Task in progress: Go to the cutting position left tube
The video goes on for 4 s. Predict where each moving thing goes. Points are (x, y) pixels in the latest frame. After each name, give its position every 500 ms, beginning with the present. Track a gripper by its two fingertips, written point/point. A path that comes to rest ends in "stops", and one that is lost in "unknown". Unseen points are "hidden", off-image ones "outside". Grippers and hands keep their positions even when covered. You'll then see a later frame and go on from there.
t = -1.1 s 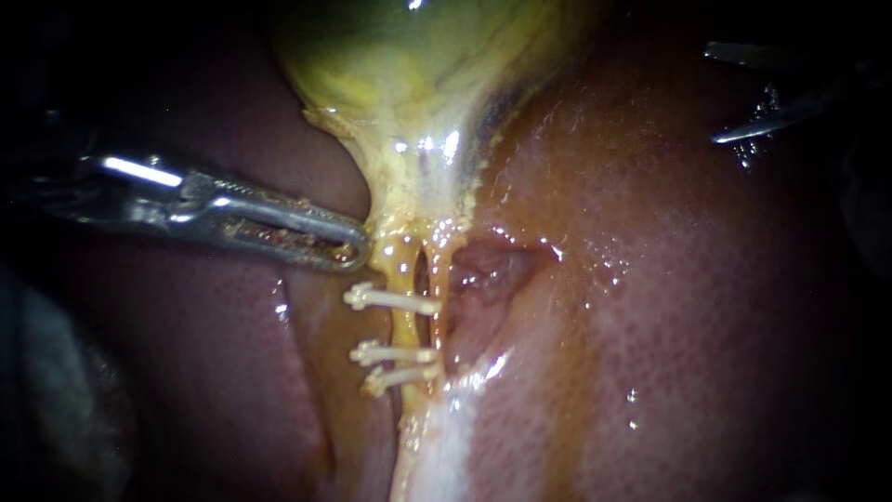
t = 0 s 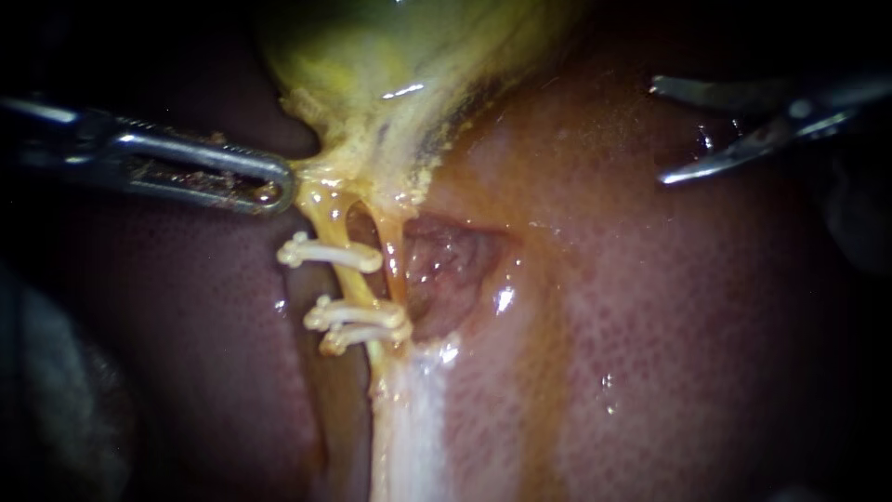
yellow tube with white clips: (357, 286) (357, 286) (357, 286) (357, 286) (357, 286) (355, 286) (346, 290) (336, 296) (326, 301)
right gripper: (651, 84)/(661, 180) (545, 154)/(551, 247) (440, 224)/(441, 314) (374, 269)/(369, 353) (367, 276)/(353, 351) (334, 275)/(318, 347) (297, 276)/(282, 347) (262, 278)/(248, 349) (226, 280)/(215, 351)

